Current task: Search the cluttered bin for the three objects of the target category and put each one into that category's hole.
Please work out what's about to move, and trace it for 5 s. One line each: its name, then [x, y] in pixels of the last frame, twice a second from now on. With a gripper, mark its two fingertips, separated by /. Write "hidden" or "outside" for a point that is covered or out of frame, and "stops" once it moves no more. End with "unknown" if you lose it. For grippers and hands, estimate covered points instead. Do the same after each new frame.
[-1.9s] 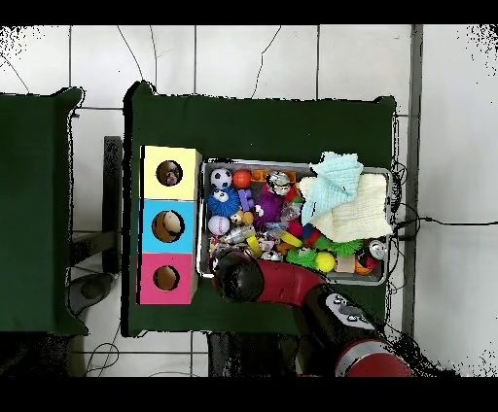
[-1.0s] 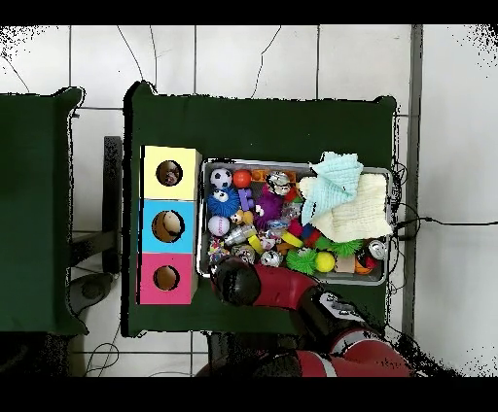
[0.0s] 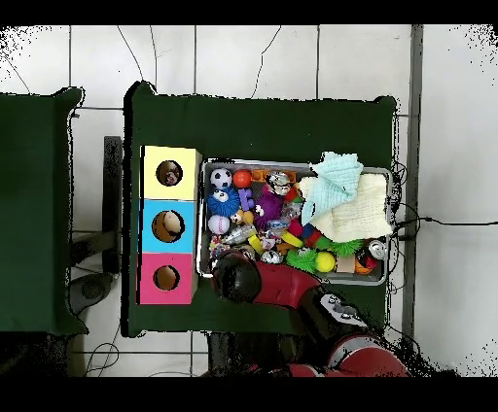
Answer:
colorful patterned drink can: [219, 250] [216, 246] [212, 245] [207, 247] hidden hidden hidden hidden hidden hidden hidden
robot gripper: [211, 257]/[229, 253] [208, 253]/[226, 250] [204, 252]/[221, 250] [198, 252]/[216, 252] [191, 250]/[208, 253] [181, 241]/[198, 246] [178, 224]/[195, 228] [176, 206]/[194, 211] [169, 193]/[187, 197] [156, 187]/[174, 191] [143, 189]/[161, 194]

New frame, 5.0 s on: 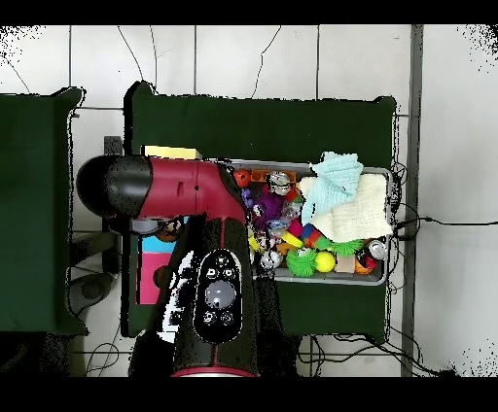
robot gripper: [143, 189]/[161, 194] [135, 190]/[153, 195] [132, 192]/[150, 197] [130, 188]/[148, 193] [125, 179]/[143, 184] [119, 162]/[137, 167] [121, 155]/[139, 160] [127, 156]/[145, 161] [146, 161]/[164, 166] [159, 167]/[177, 172] [159, 169]/[177, 173]

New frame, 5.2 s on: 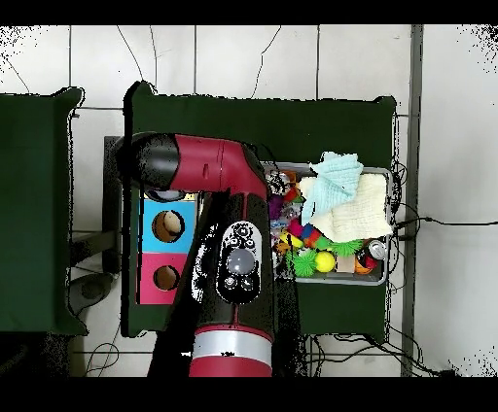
robot gripper: [160, 169]/[177, 174] [159, 170]/[177, 175] [148, 168]/[168, 174] [141, 167]/[162, 173] [143, 168]/[165, 173] [148, 169]/[170, 173] [153, 168]/[174, 171] [155, 170]/[176, 172] [158, 172]/[177, 174] [160, 174]/[179, 176] [162, 175]/[180, 178]

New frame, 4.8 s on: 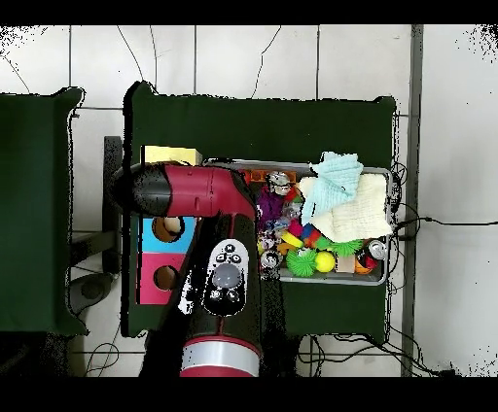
robot gripper: [162, 175]/[180, 177] [162, 177]/[180, 179] [159, 178]/[180, 181] [151, 181]/[177, 185] [145, 186]/[172, 190] [145, 187]/[171, 191] [145, 186]/[171, 190] [146, 184]/[170, 188] [148, 179]/[165, 182] [152, 172]/[162, 174] [156, 169]/[161, 170]

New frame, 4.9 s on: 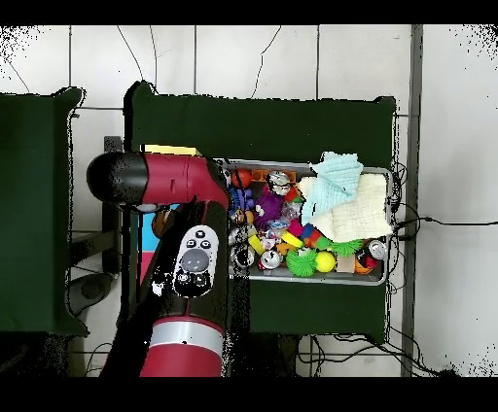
robot gripper: [156, 169]/[161, 170] [158, 169]/[163, 170] [158, 169]/[163, 170] [156, 167]/[161, 169] [153, 161]/[158, 162] [154, 159]/[159, 161] [155, 161]/[160, 162] [156, 161]/[161, 162] [162, 162]/[167, 164] [166, 164]/[170, 166] [169, 165]/[173, 167]

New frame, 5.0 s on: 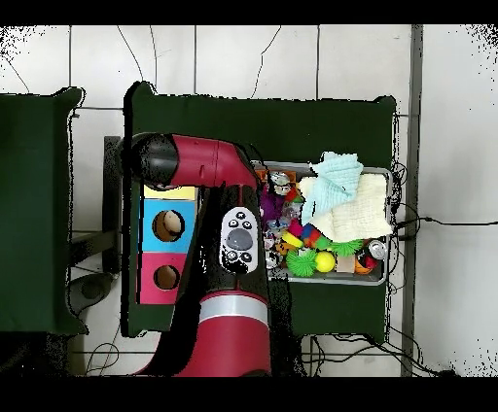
robot gripper: [169, 166]/[174, 167] [169, 167]/[174, 168] [169, 171]/[174, 173] [168, 174]/[173, 176] [168, 175]/[173, 177] [168, 176]/[173, 178] [167, 179]/[172, 180] [163, 181]/[168, 183] [154, 184]/[158, 185] [146, 187]/[151, 189] [169, 187]/[173, 189]

